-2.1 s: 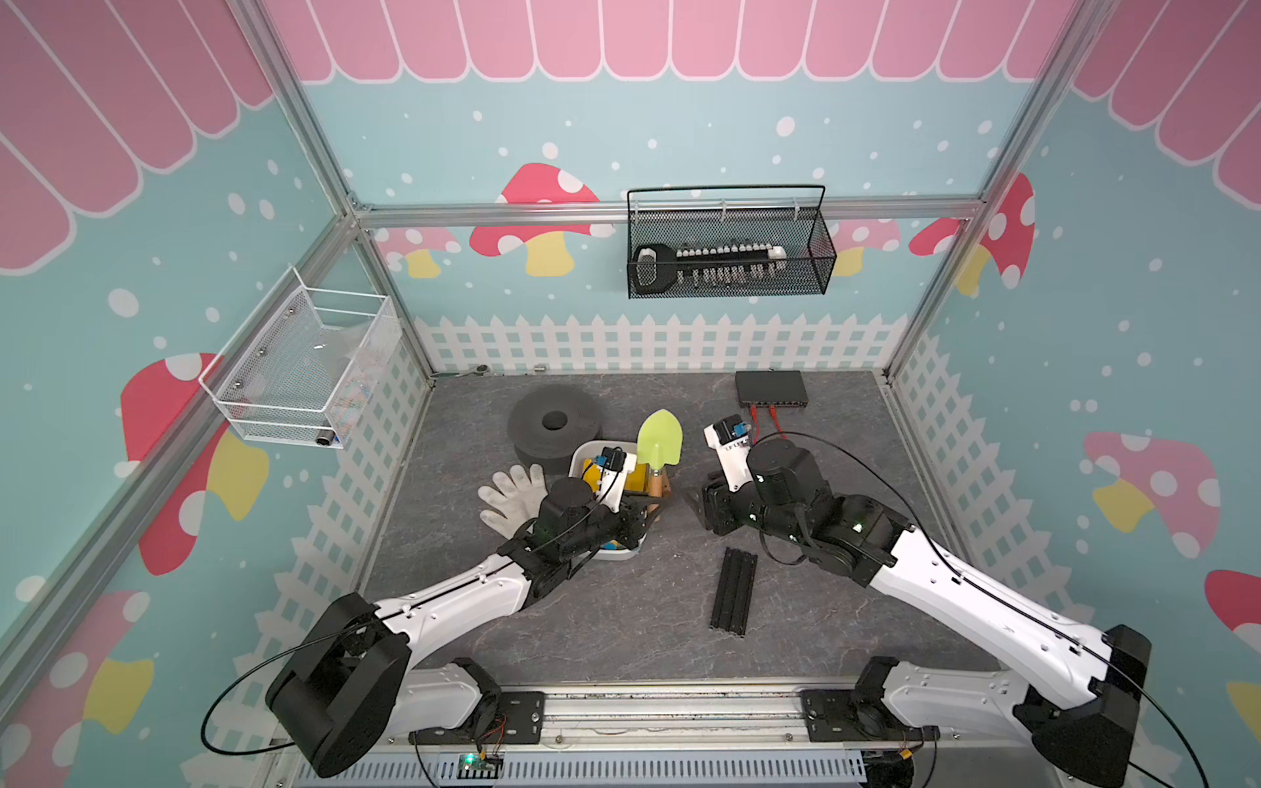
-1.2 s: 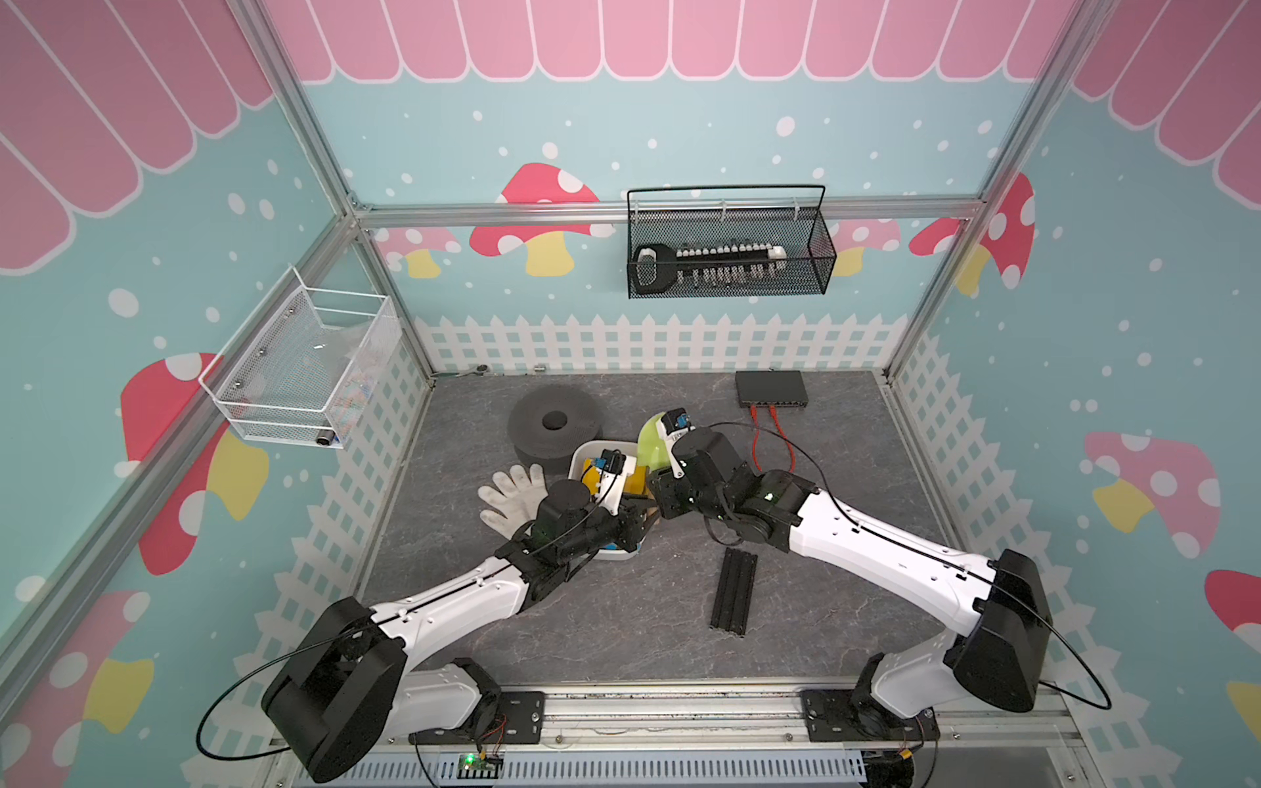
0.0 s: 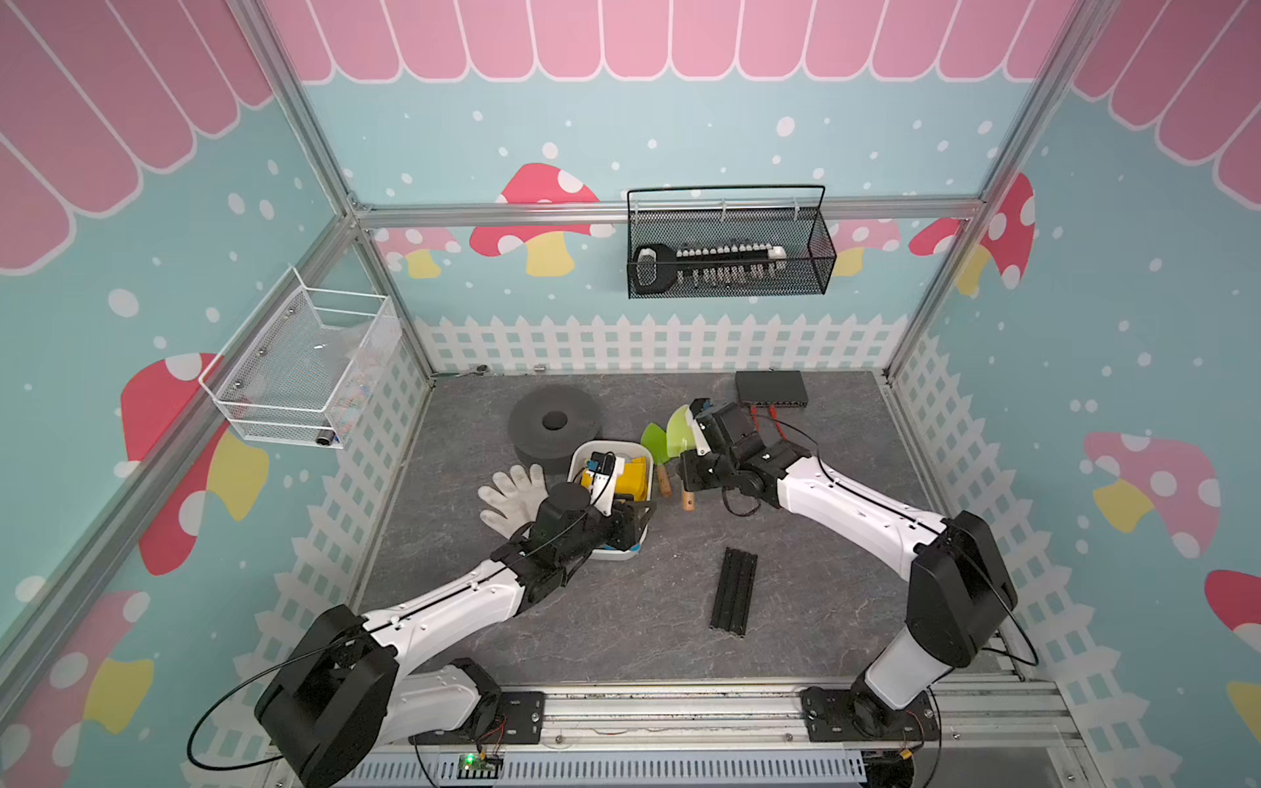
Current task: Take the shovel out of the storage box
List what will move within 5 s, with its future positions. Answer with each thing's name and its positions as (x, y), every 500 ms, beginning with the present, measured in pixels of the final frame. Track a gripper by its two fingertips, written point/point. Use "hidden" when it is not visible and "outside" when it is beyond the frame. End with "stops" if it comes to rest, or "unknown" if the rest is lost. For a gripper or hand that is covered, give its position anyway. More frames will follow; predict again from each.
robot's left gripper: (634, 499)/(655, 506) (610, 494)/(635, 498) (606, 495)/(631, 499) (606, 495)/(631, 499) (606, 495)/(631, 499) (605, 495)/(631, 499) (598, 495)/(626, 498) (590, 496)/(615, 495) (594, 501)/(617, 501) (613, 506)/(630, 506) (613, 513)/(627, 513)
robot's right gripper: (679, 469)/(690, 467) (684, 466)/(694, 465) (685, 455)/(695, 456) (681, 453)/(690, 454) (675, 450)/(695, 452) (683, 445)/(709, 444) (696, 457)/(722, 454) (715, 493)/(741, 487) stops

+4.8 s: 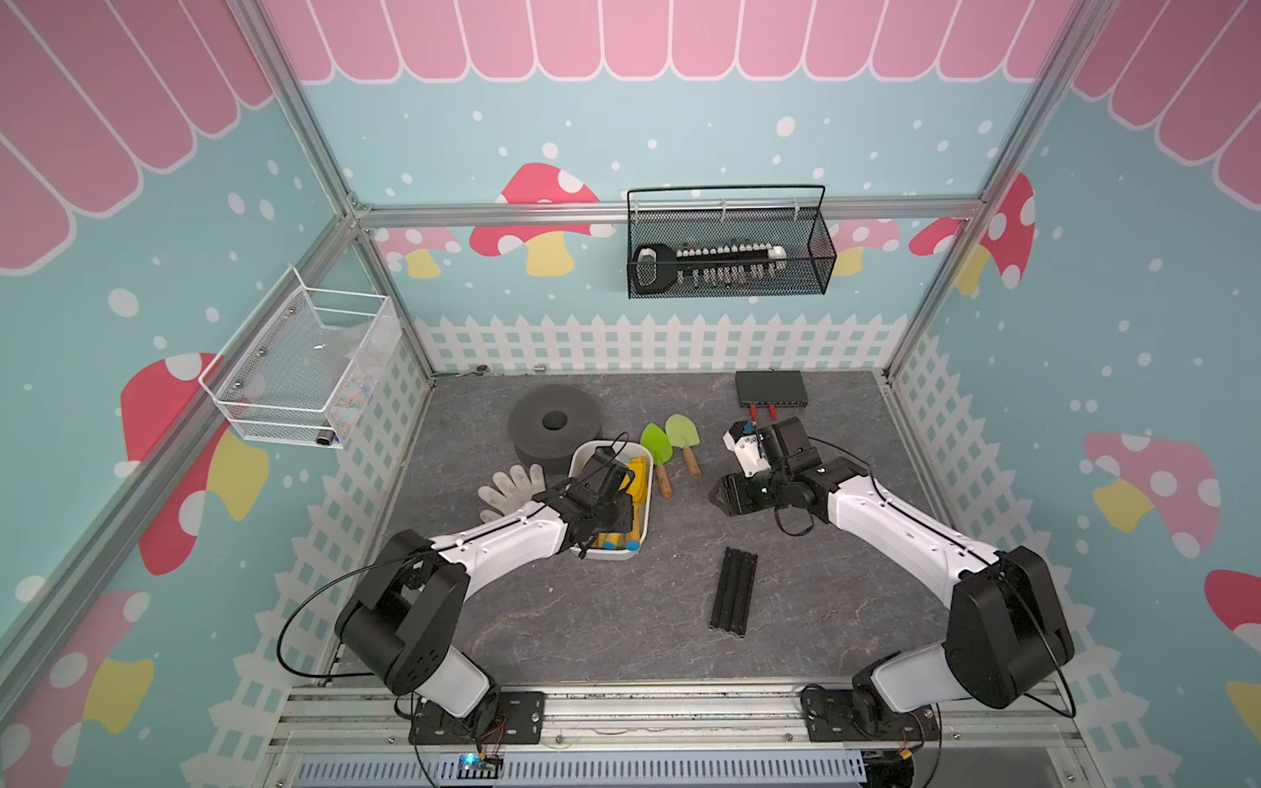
yellow shovel with blue-tipped handle: (615, 502) (615, 502) (621, 498) (634, 486) (650, 478) (675, 487) (696, 498) (701, 504) (703, 510) (710, 510) (717, 508)
robot's left gripper: (613, 510)/(628, 510) (617, 517)/(627, 518) (617, 513)/(626, 513) (609, 501)/(619, 501) (642, 499)/(651, 503) (663, 516)/(671, 521) (680, 521)/(688, 527) (684, 526)/(692, 532) (690, 526)/(698, 532) (692, 529)/(712, 548) (701, 542)/(716, 560)
robot's right gripper: (711, 497)/(736, 491) (711, 497)/(736, 491) (710, 496)/(736, 489) (709, 497)/(733, 491) (702, 490)/(722, 483) (707, 486)/(724, 482) (710, 483)/(724, 482) (714, 483)/(724, 482) (722, 484)/(725, 484) (725, 481)/(728, 481) (731, 479)/(733, 478)

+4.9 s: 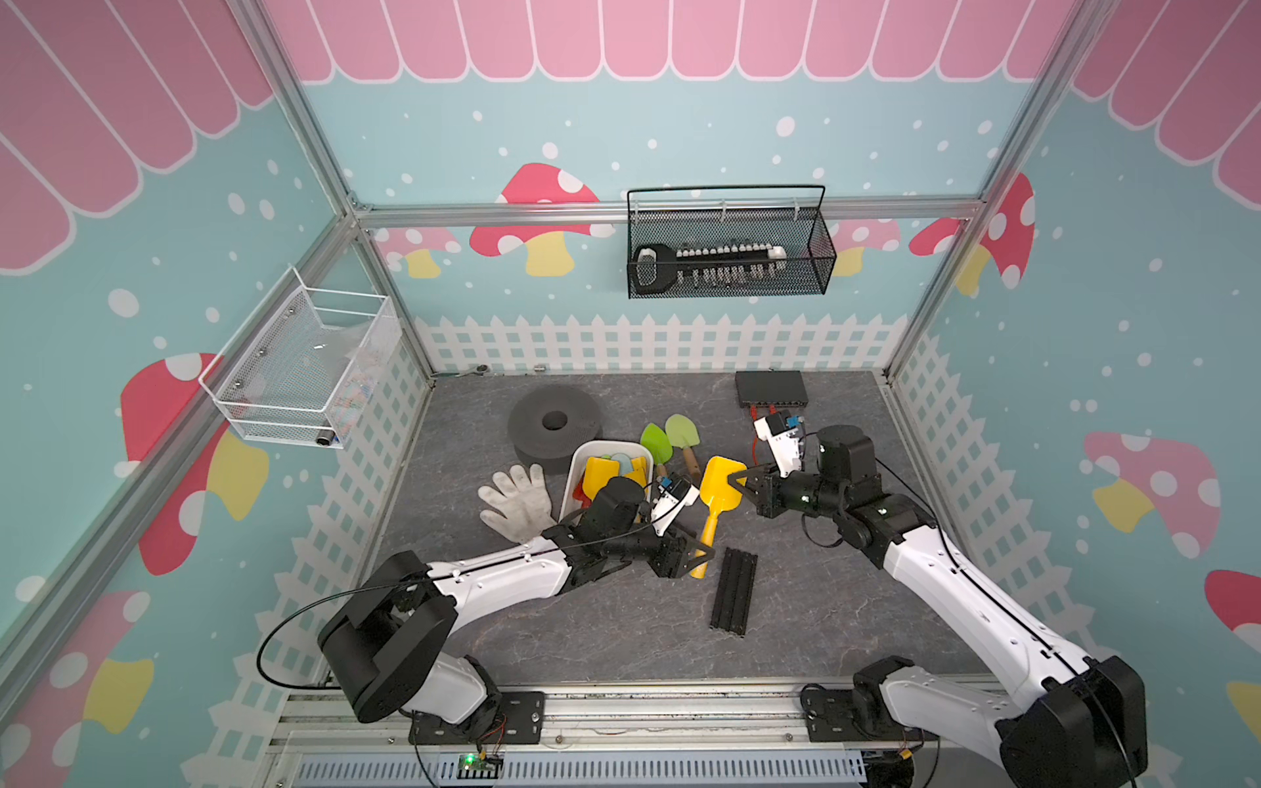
yellow shovel with blue-tipped handle: (715, 510) (725, 498) (722, 493) (701, 476) (673, 462) (660, 457) (658, 455) (658, 455) (664, 452) (684, 448) (707, 444)
robot's left gripper: (696, 537)/(713, 555) (710, 551)/(718, 562) (711, 551)/(716, 557) (695, 529)/(702, 534) (668, 507)/(677, 511) (661, 503)/(670, 506) (661, 503)/(670, 506) (662, 502)/(671, 505) (652, 499)/(673, 508) (609, 490)/(637, 495) (606, 500)/(636, 504)
robot's right gripper: (729, 478)/(732, 477) (742, 471)/(745, 470) (735, 474)/(750, 467) (741, 473)/(762, 468) (699, 500)/(721, 492) (666, 499)/(688, 489) (649, 489)/(669, 481) (651, 482)/(660, 479) (658, 481)/(668, 478) (690, 474)/(699, 472) (710, 464)/(718, 463)

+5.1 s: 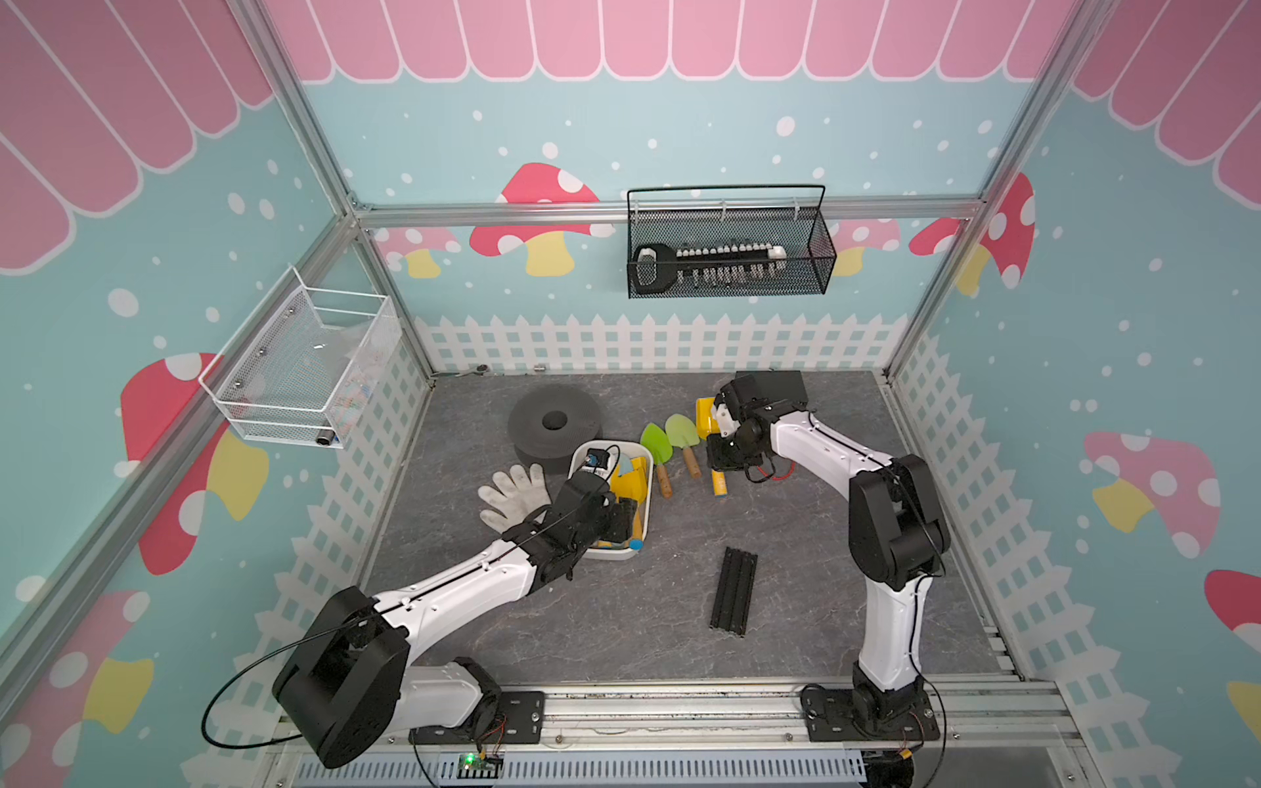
robot's left gripper: (606, 501)/(635, 505) (605, 501)/(635, 505) (605, 501)/(635, 506) (605, 501)/(635, 506) (605, 501)/(635, 506) (602, 500)/(633, 504) (591, 496)/(623, 497) (584, 498)/(610, 498) (584, 501)/(603, 501) (578, 486)/(597, 485) (579, 476)/(594, 476)
robot's right gripper: (711, 463)/(720, 463) (710, 460)/(719, 460) (711, 455)/(720, 457) (705, 452)/(721, 455) (700, 460)/(717, 462) (705, 440)/(725, 442) (716, 457)/(737, 456) (728, 485)/(748, 482) stops

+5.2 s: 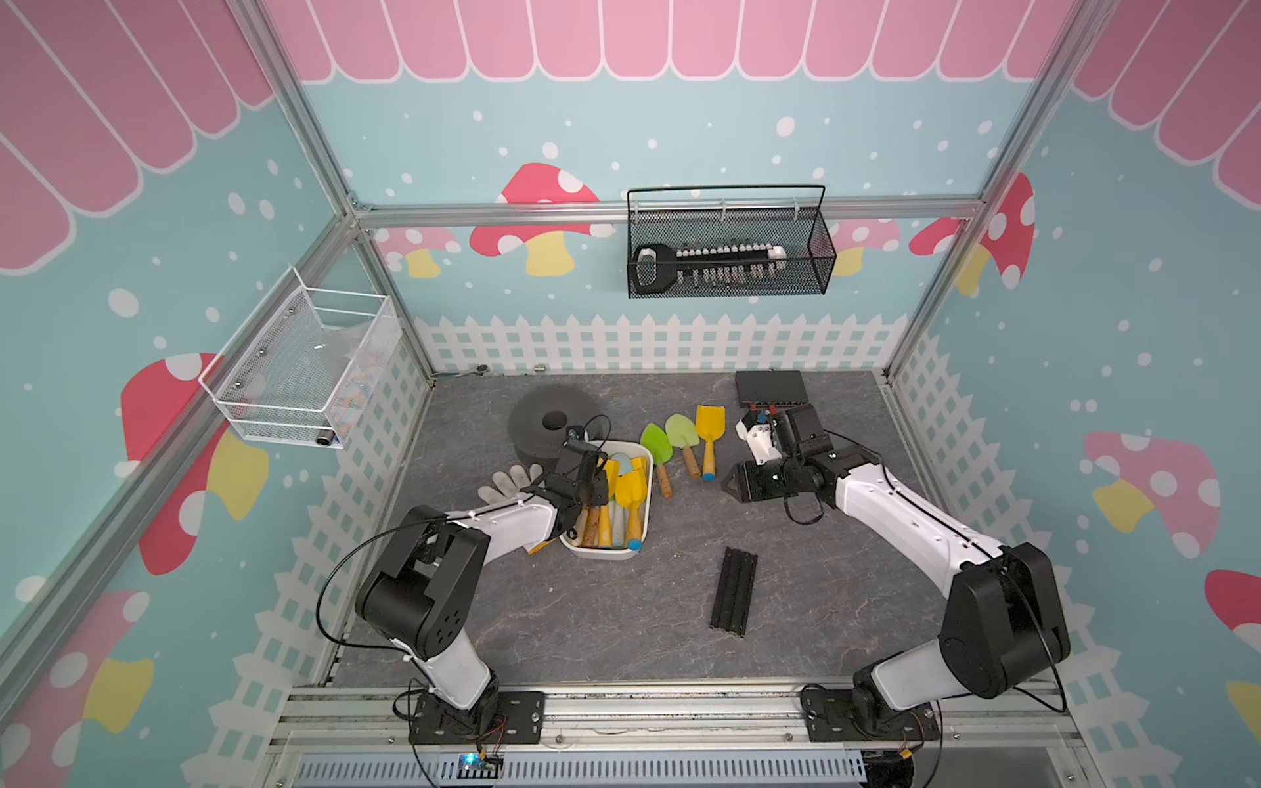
yellow shovel with wooden handle: (597, 496) (593, 498) (593, 498) (593, 498) (600, 497) (599, 490) (596, 480) stops
robot's left gripper: (583, 477)/(597, 477) (577, 477)/(596, 475) (578, 471)/(593, 470) (583, 473)/(594, 472) (592, 471)/(593, 471) (587, 469)/(588, 469) (574, 460)/(576, 460) stops
robot's right gripper: (723, 486)/(742, 483) (722, 485)/(741, 483) (722, 485)/(741, 482) (719, 485)/(738, 482) (719, 485)/(738, 482) (720, 485)/(738, 483) (703, 488)/(721, 483) (655, 494)/(675, 483) (617, 506)/(639, 496) (601, 505)/(623, 495) (603, 507)/(616, 501)

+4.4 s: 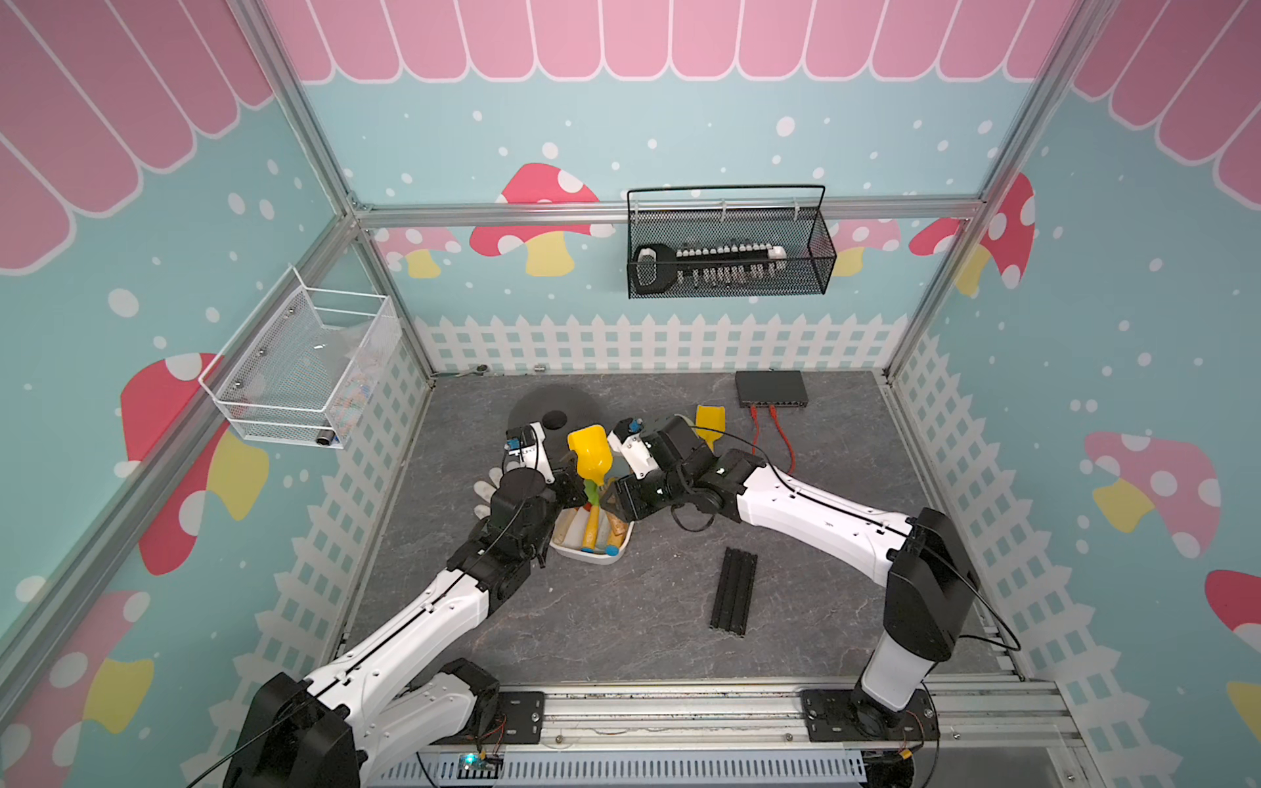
yellow shovel with wooden handle: (597, 473) (599, 474) (600, 474) (629, 467) (676, 454) (716, 443) (727, 439) (739, 435) stops
robot's left gripper: (574, 454)/(575, 454) (576, 455)/(577, 455) (569, 457)/(587, 453) (567, 474)/(593, 471) (584, 490)/(609, 489) (587, 491)/(611, 491) (591, 494)/(614, 494) (593, 494)/(615, 494) (594, 493)/(616, 493) (590, 494)/(614, 494) (583, 494)/(608, 492)
robot's right gripper: (602, 503)/(624, 493) (601, 506)/(618, 500) (607, 507)/(616, 503) (636, 511)/(646, 508) (694, 487)/(704, 487) (711, 468)/(719, 470) (726, 461)/(735, 464) (732, 456)/(741, 460) (731, 454)/(746, 459) (734, 437)/(754, 442) (734, 470)/(755, 470)

